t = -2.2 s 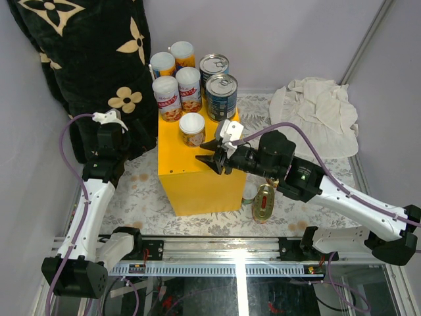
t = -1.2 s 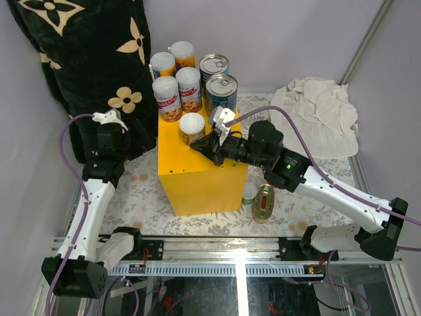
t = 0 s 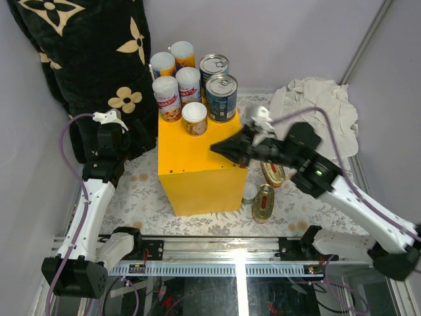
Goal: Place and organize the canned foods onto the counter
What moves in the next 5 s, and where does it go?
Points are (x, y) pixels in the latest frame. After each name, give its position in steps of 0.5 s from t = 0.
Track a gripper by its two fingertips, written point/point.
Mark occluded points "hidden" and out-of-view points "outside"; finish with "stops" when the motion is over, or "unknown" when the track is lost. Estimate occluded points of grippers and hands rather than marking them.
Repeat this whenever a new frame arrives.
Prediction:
short green can with white lid: (249, 193) (249, 193) (249, 193) (249, 193) (248, 193) (252, 191) (257, 189) (257, 189) (257, 189) (259, 177) (270, 144)
oval gold tin: (263, 203) (263, 203) (263, 203) (263, 203) (263, 203) (267, 203) (272, 203) stops
robot's right gripper: (210, 146)/(210, 146) (259, 166)/(259, 166) (250, 183)/(272, 178) (246, 189)/(268, 184) (239, 190)/(260, 186) (246, 185)/(266, 183) (250, 180)/(271, 175) (248, 186)/(269, 180) (248, 188)/(266, 184) (252, 181)/(269, 177) (266, 138)/(286, 131)

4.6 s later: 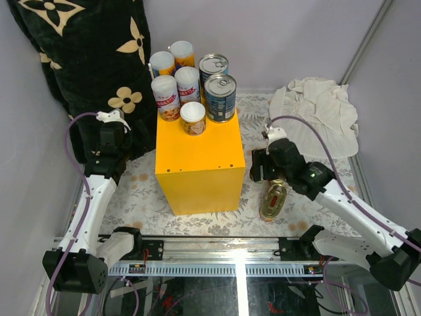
short green can with white lid: (260, 171) (274, 134) (239, 136) (203, 139) (187, 141) (176, 142) (176, 142) (176, 142) (174, 136) (173, 133) (171, 128)
robot's right gripper: (252, 170)/(270, 166) (270, 132)/(291, 125) (230, 133)/(247, 120) (199, 142)/(212, 125) (170, 148)/(182, 128) (164, 145)/(179, 118) (200, 150)/(209, 130) (180, 178)/(182, 162) (176, 167)/(178, 150) (171, 167)/(173, 147) (168, 165)/(171, 143)

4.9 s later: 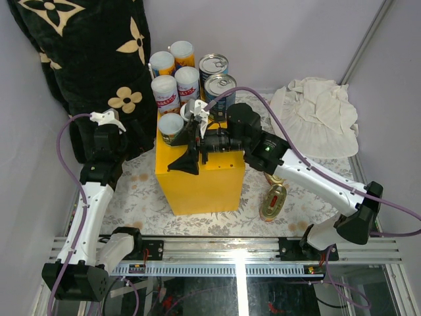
oval gold tin: (273, 169) (273, 169) (273, 169) (273, 169) (273, 169) (273, 169) (273, 169) (275, 169) (277, 168) (281, 138) (271, 109)
robot's right gripper: (168, 166)/(171, 144) (169, 157)/(174, 134) (173, 154)/(178, 132) (207, 178)/(210, 151) (270, 171)/(291, 171) (270, 172)/(293, 176) (264, 166)/(286, 165) (263, 175)/(284, 172) (267, 173)/(285, 172) (272, 144)/(291, 144) (263, 117)/(280, 104)

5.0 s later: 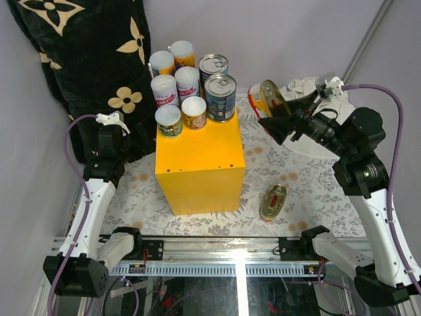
oval gold tin: (270, 107) (210, 135) (201, 140) (193, 144) (185, 148) (185, 148) (185, 146) (185, 146) (186, 147) (183, 149) (182, 150)
robot's right gripper: (261, 118)/(276, 104) (209, 151)/(215, 127) (180, 159)/(192, 137) (178, 158)/(192, 136) (178, 158)/(192, 130) (197, 157)/(209, 129) (196, 163)/(206, 138) (195, 159)/(205, 142) (194, 166)/(206, 144) (193, 170)/(205, 149) (193, 171)/(204, 153)

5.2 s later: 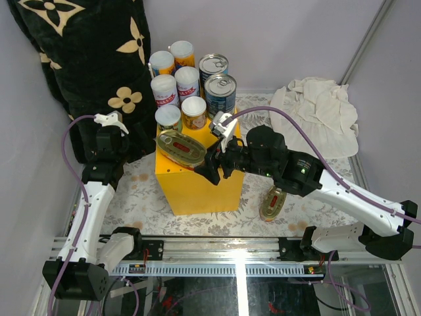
oval gold tin: (273, 202) (273, 202) (273, 202) (273, 202) (273, 202) (270, 200) (267, 198) (263, 186) (257, 174) stops
robot's right gripper: (194, 169)/(205, 151) (201, 172)/(216, 147) (275, 154)/(298, 146) (271, 169)/(296, 174) (279, 180)/(298, 192) (263, 200)/(284, 208) (259, 201)/(280, 207) (256, 183)/(273, 181) (254, 180)/(275, 176) (251, 186)/(272, 179) (255, 182)/(277, 180)

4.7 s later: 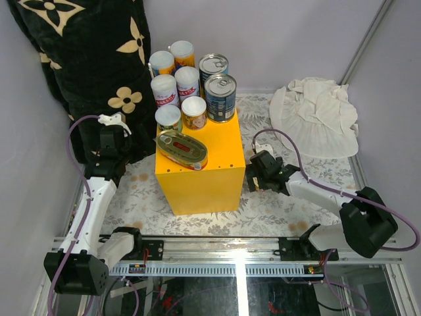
oval gold tin: (259, 174) (259, 173) (260, 173) (263, 169) (268, 162) (279, 145) (280, 136) (278, 129) (251, 125) (234, 138) (228, 136)
robot's right gripper: (254, 185)/(275, 179) (256, 181)/(277, 180) (252, 184)/(273, 181) (257, 183)/(273, 182) (264, 173)/(281, 171) (272, 159)/(291, 156) (292, 141)/(313, 136) (279, 148)/(295, 134) (252, 143)/(266, 130) (238, 155)/(251, 141) (232, 152)/(246, 138)

